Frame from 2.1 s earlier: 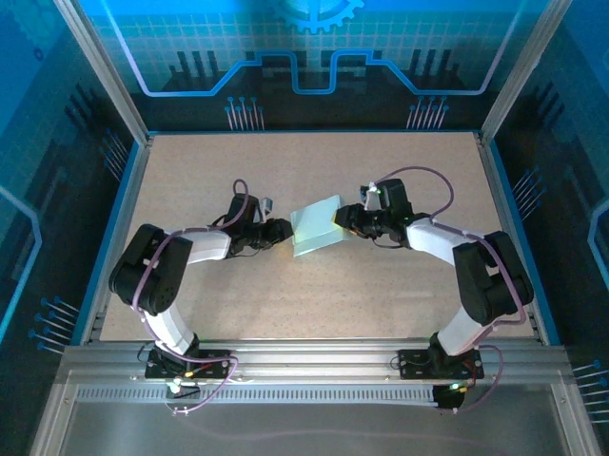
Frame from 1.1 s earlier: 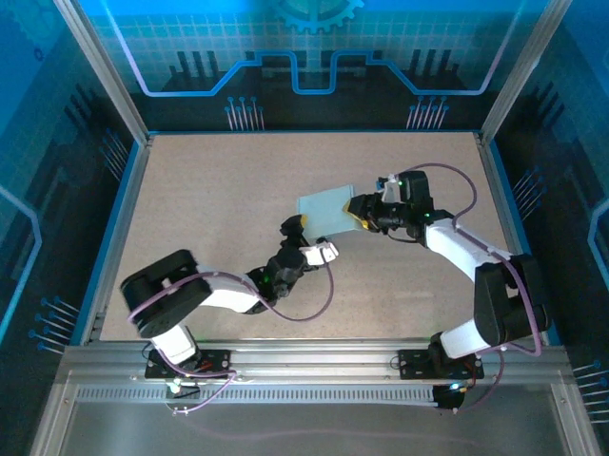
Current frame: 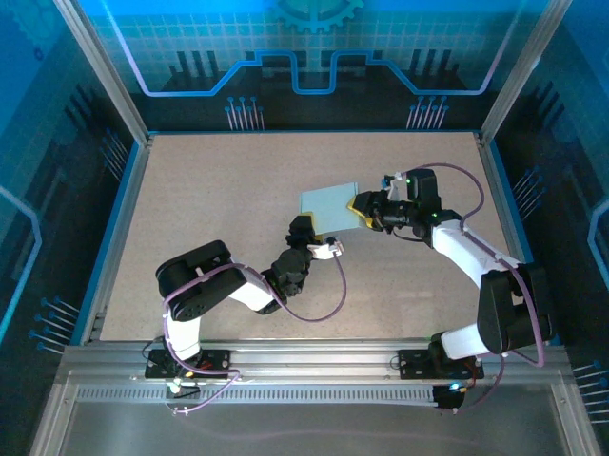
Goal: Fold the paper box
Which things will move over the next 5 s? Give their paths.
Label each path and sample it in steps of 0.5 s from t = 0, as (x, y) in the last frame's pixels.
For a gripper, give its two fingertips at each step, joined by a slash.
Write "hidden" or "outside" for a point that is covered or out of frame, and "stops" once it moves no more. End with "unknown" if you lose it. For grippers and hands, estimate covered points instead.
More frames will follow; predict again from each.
light blue paper box: (330, 209) (331, 210) (333, 220) (322, 249) (313, 256) (311, 261) stops
robot's left gripper: (309, 214)/(313, 222) (310, 214)/(314, 222) (309, 224)/(314, 235) (301, 253)/(306, 265) (291, 258)/(296, 270) (292, 263)/(296, 274) stops
robot's right gripper: (349, 206)/(355, 214) (347, 204)/(357, 218) (365, 200)/(381, 214) (372, 206)/(394, 197) (341, 235)/(349, 223) (334, 239)/(339, 230) (332, 237)/(335, 232) (333, 236)/(341, 226) (339, 235)/(345, 227) (339, 237)/(339, 236) (341, 239)/(341, 239)

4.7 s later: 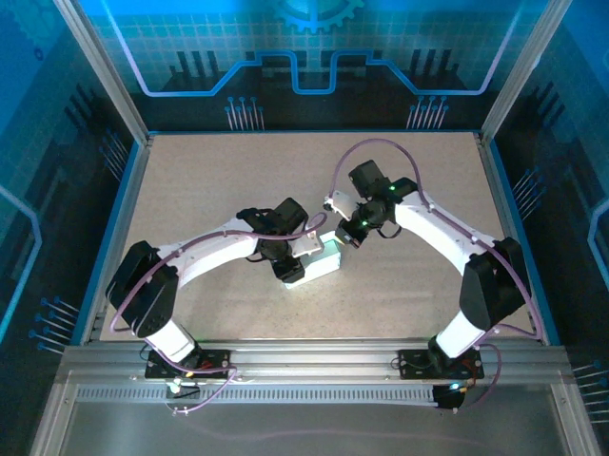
robot's left gripper: (291, 262)/(297, 276) (290, 262)/(297, 277) (291, 262)/(298, 276) (292, 262)/(298, 275) (293, 262)/(300, 274) (293, 260)/(300, 274) (295, 259)/(301, 272) (292, 255)/(300, 271) (289, 245)/(305, 272) (276, 248)/(297, 260) (268, 262)/(286, 266)
robot's right gripper: (339, 237)/(339, 237) (341, 241)/(342, 240) (342, 245)/(343, 244) (342, 244)/(343, 243) (344, 246)/(344, 246) (345, 249)/(346, 249) (346, 244)/(347, 244) stops

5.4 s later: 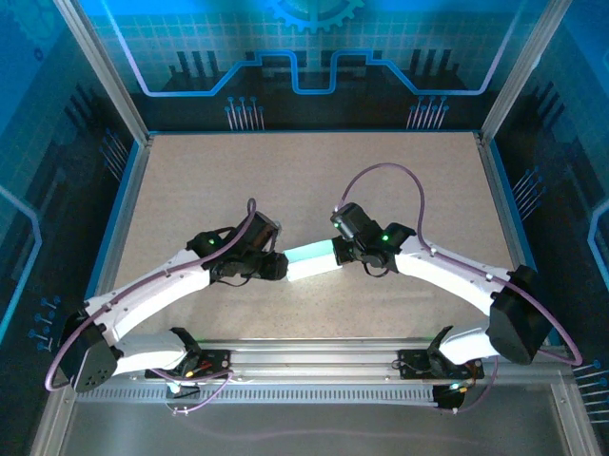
robot's left gripper: (269, 266)/(282, 268) (272, 264)/(282, 265) (279, 261)/(285, 261) (278, 259)/(283, 260) (277, 259)/(282, 259) (281, 258)/(281, 258) (283, 257)/(283, 257) (283, 256)/(284, 256) (283, 262)/(283, 262) (275, 259)/(292, 257) (272, 246)/(287, 243)

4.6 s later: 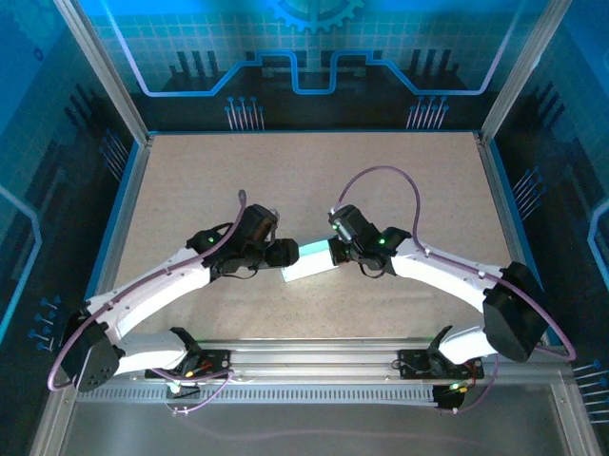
robot's left gripper: (274, 255)/(294, 253) (272, 247)/(287, 244) (274, 254)/(287, 251) (275, 254)/(288, 251) (277, 257)/(289, 254) (273, 260)/(289, 255) (267, 265)/(287, 258) (283, 263)/(286, 261) (280, 262)/(290, 257) (281, 238)/(309, 246) (295, 242)/(309, 264)
robot's right gripper: (338, 243)/(339, 243) (338, 244)/(339, 244) (336, 245)/(341, 244) (326, 242)/(347, 235) (328, 243)/(341, 240) (333, 242)/(339, 241) (333, 241)/(338, 240) (334, 239)/(338, 239) (338, 236)/(340, 236) (334, 230)/(354, 228) (354, 232)/(376, 233)

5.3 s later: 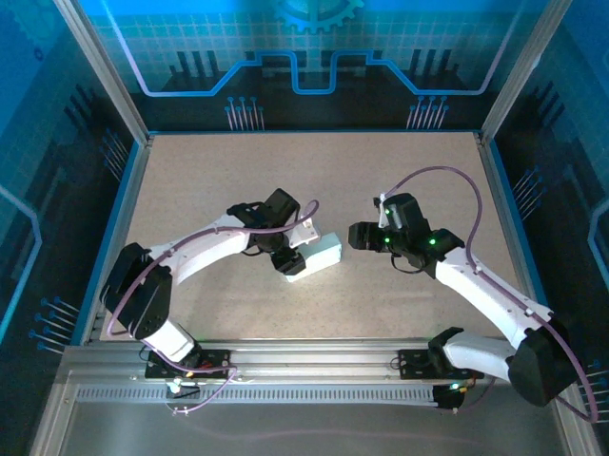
light blue paper box: (311, 257) (313, 254) (325, 230) (328, 222) (331, 215) (332, 214) (334, 213) stops
robot's left gripper: (292, 252)/(300, 267) (294, 251)/(299, 264) (305, 231)/(308, 243) (309, 221)/(311, 232) (310, 220)/(313, 231) (310, 218)/(314, 232) (297, 214)/(312, 245) (281, 223)/(306, 251) (279, 225)/(305, 252) (250, 211)/(281, 225) (198, 217)/(231, 219)
robot's right gripper: (353, 233)/(375, 234) (356, 230)/(378, 233) (352, 222)/(370, 240) (348, 218)/(358, 238) (352, 207)/(359, 228) (354, 212)/(357, 223) (357, 209)/(361, 221) (349, 199)/(354, 210) (346, 193)/(359, 214) (360, 199)/(382, 216) (410, 213)/(444, 218)

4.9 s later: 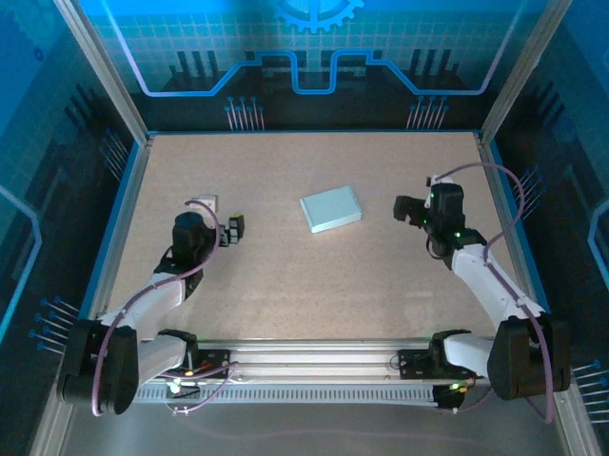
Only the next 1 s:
robot's right gripper: (403, 202)/(437, 207) (409, 221)/(442, 222) (391, 219)/(422, 214)

